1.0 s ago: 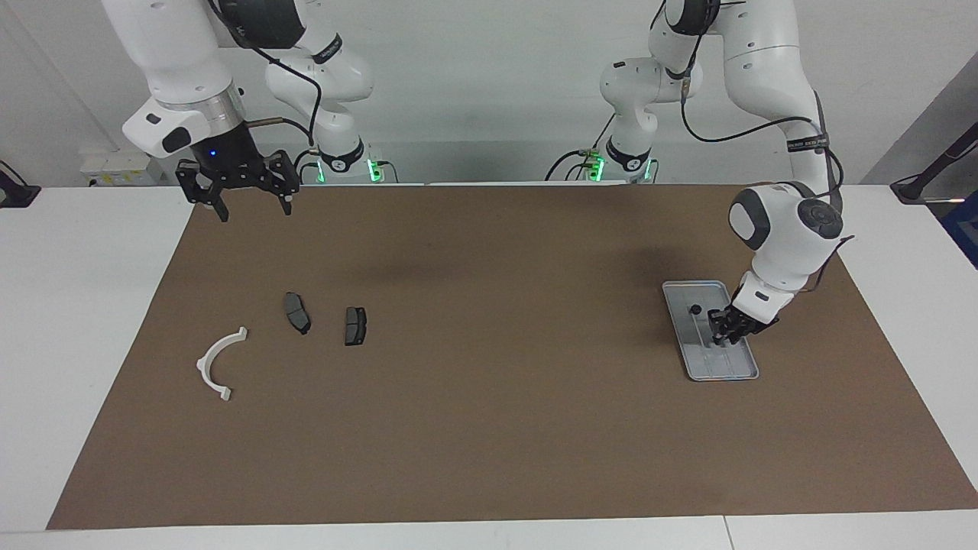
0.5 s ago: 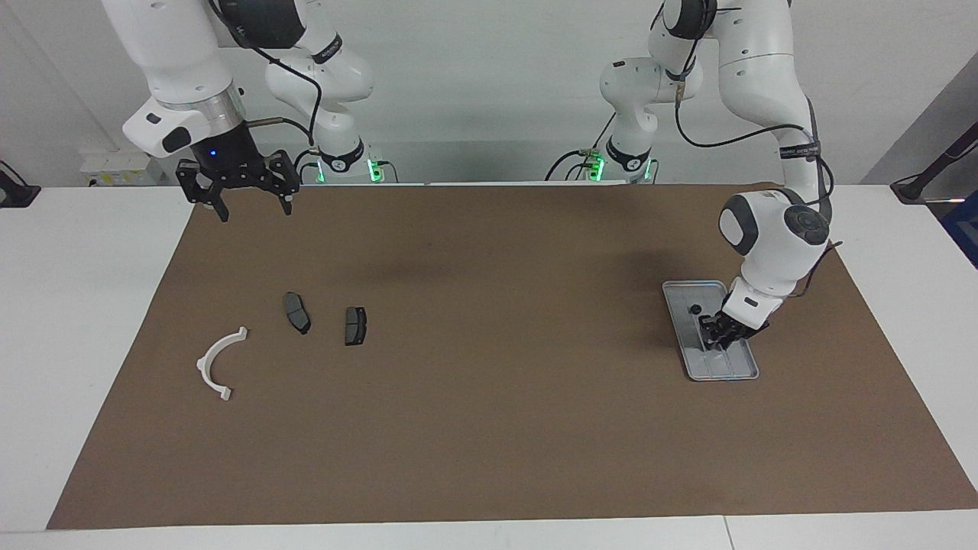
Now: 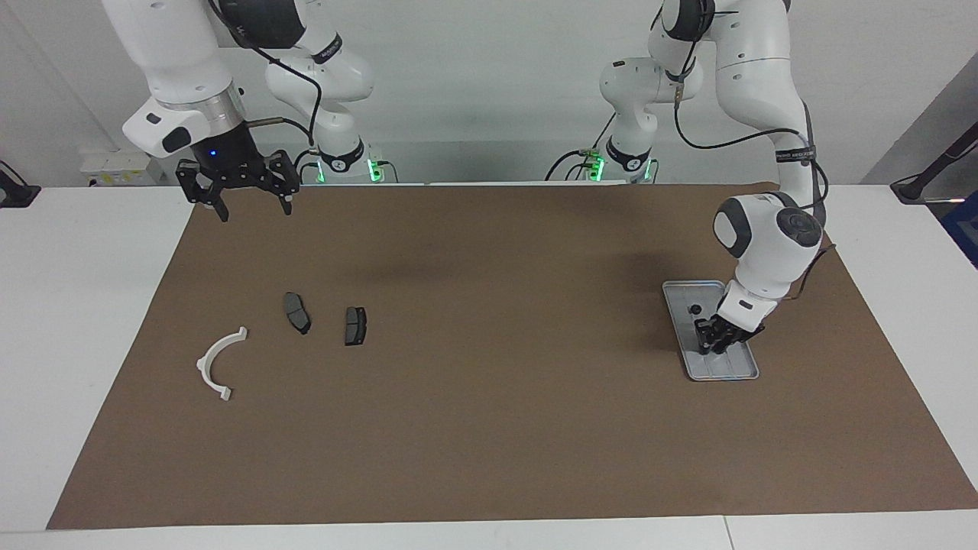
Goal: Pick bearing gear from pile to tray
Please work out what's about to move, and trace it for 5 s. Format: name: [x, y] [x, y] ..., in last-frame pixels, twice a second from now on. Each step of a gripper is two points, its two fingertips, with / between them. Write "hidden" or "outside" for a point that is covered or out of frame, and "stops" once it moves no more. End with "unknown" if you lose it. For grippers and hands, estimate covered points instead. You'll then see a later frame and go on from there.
robot's left gripper: [706, 352]/[719, 351] [695, 351]/[727, 349] [707, 330]/[748, 327] [744, 271]/[788, 268] [755, 196]/[802, 194] [754, 209]/[803, 207] [755, 216]/[806, 214] [755, 219]/[807, 217] [754, 218]/[806, 217] [754, 218]/[806, 218] [746, 220]/[798, 221]

